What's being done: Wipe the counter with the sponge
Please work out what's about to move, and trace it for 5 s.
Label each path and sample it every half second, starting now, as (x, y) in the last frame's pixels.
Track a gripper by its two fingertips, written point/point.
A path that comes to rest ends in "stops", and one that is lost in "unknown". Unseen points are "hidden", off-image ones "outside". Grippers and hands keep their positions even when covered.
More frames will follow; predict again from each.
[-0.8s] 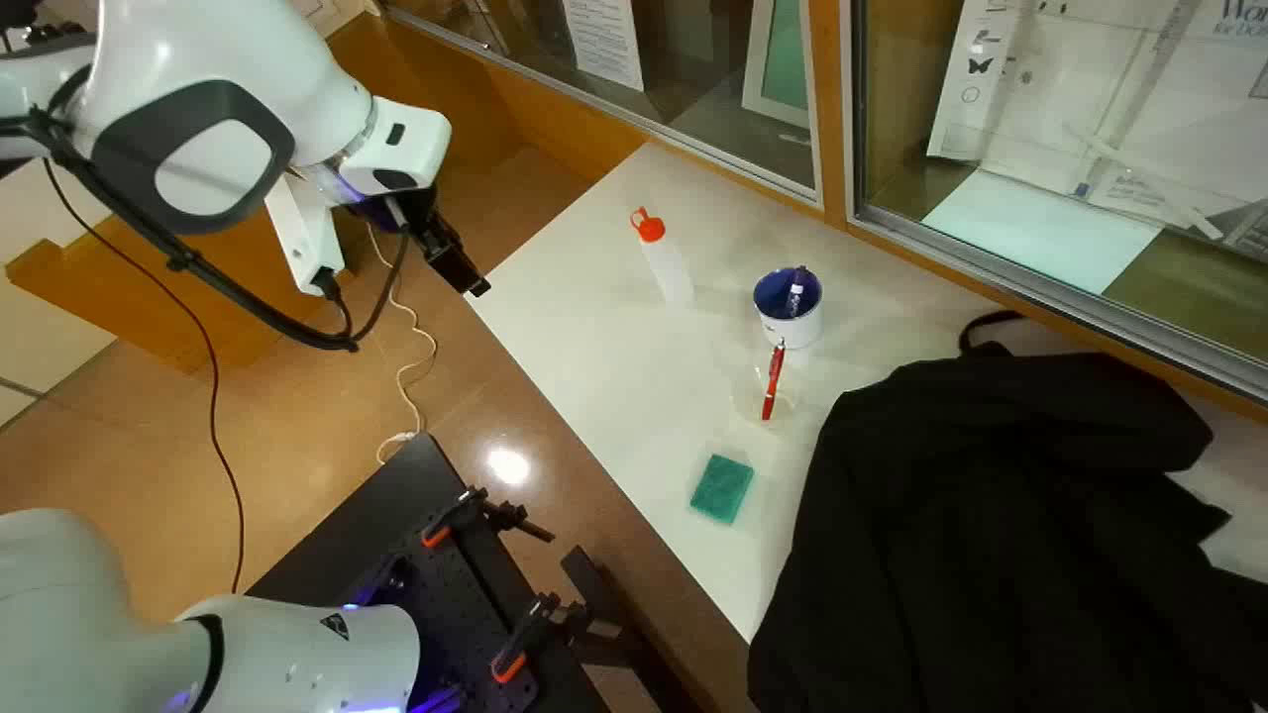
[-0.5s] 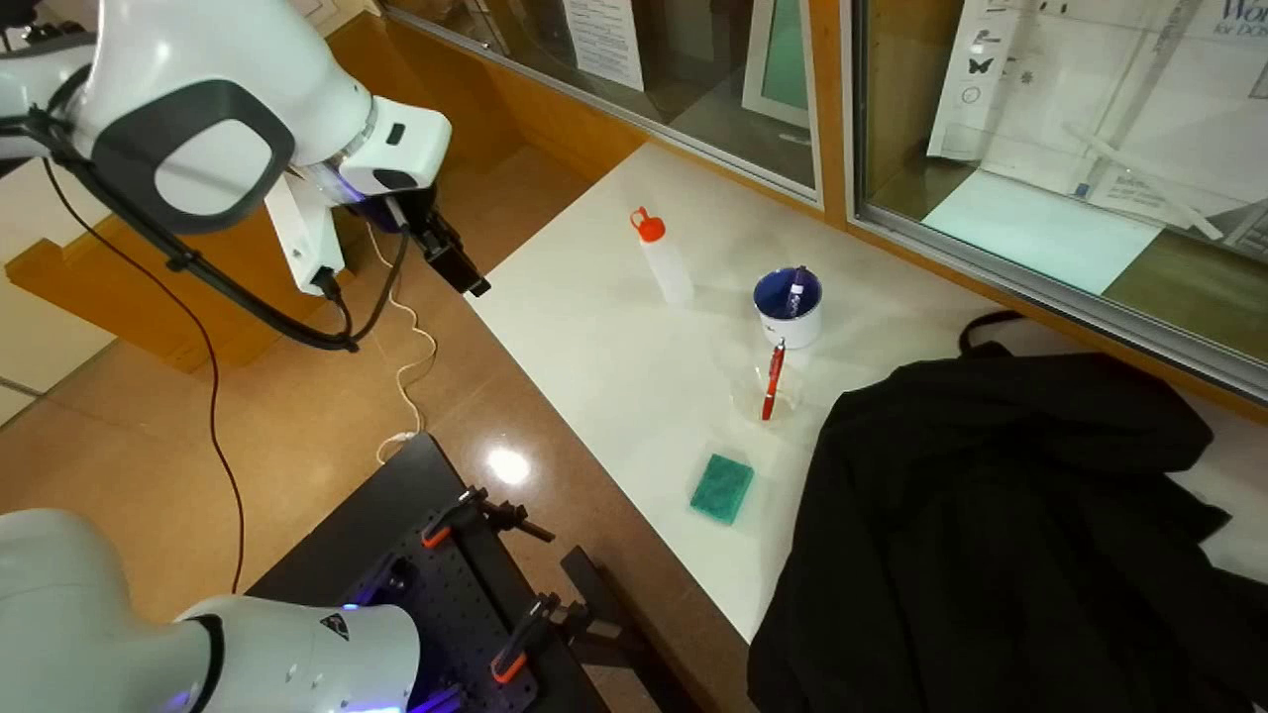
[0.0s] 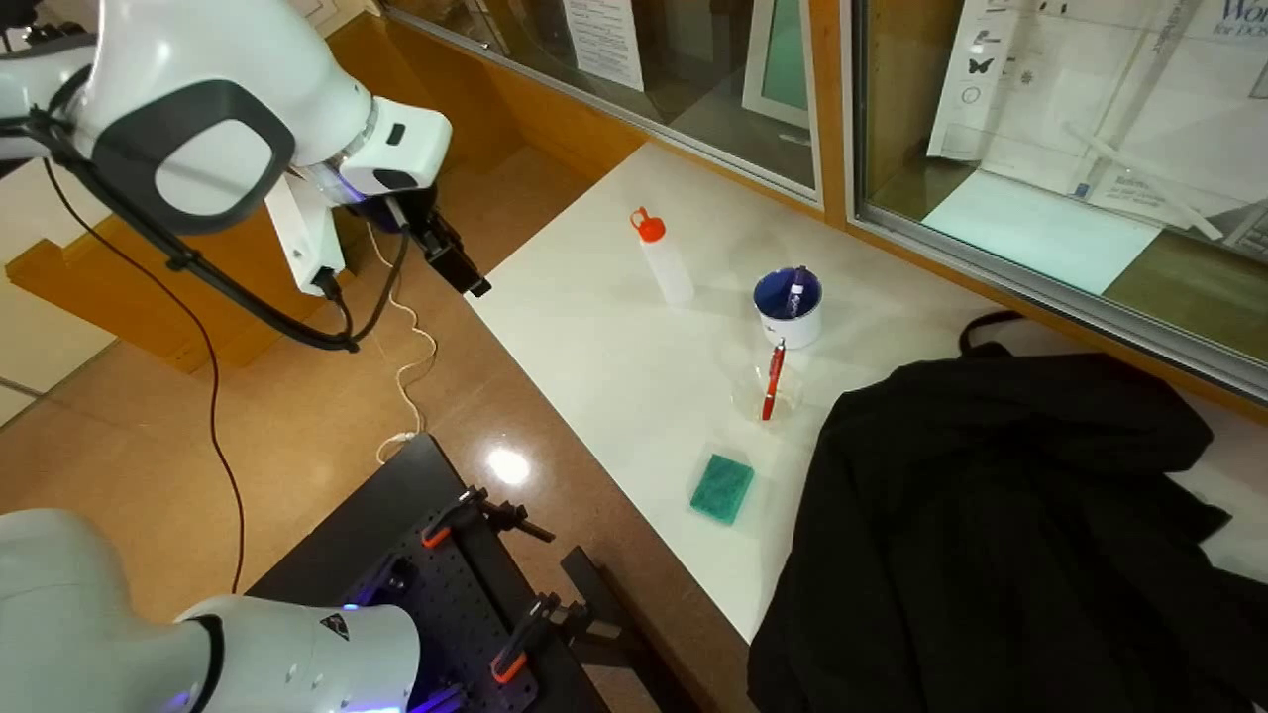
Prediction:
green sponge: (721, 489) (721, 489) (721, 489) (721, 489) (721, 489) (721, 489) (721, 489) (731, 493) (733, 493) (700, 444) (663, 399)
gripper: (486, 287)/(455, 242) (539, 328)/(507, 284) (630, 403)/(584, 359) (660, 452)/(611, 405) (685, 471)/(639, 425) (720, 514)/(682, 465) (738, 518)/(706, 470) (743, 502)/(729, 478) (739, 492)/(736, 487) (717, 453)/(714, 448) (663, 391)/(659, 388)

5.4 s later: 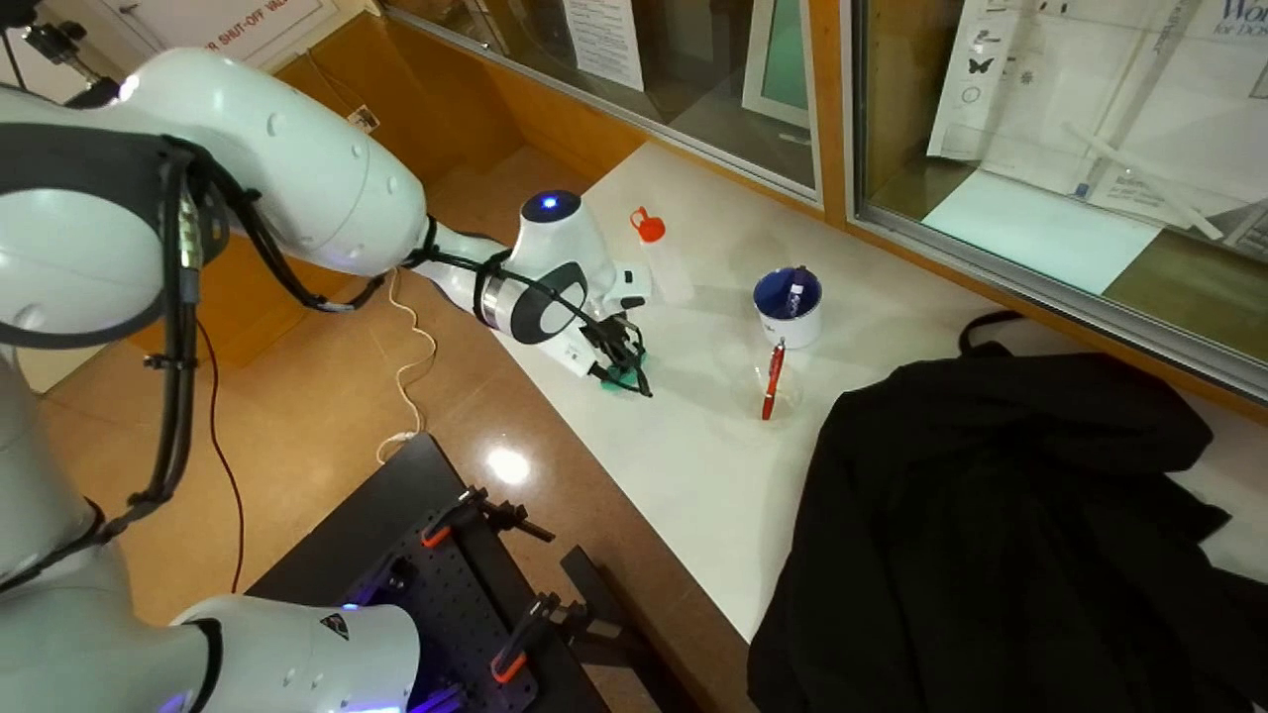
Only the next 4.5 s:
green sponge: (624, 370) (632, 388) (640, 406) (667, 464) (656, 450) (626, 406) (637, 383) (683, 361) (711, 351) (719, 351)
gripper: (627, 367)/(622, 365) (623, 367)/(619, 365) (648, 405)/(644, 402) (674, 466)/(671, 461) (660, 447)/(656, 443) (627, 404)/(624, 401) (638, 381)/(634, 378) (689, 359)/(685, 357) (718, 347)/(702, 338) (720, 345)/(682, 324)

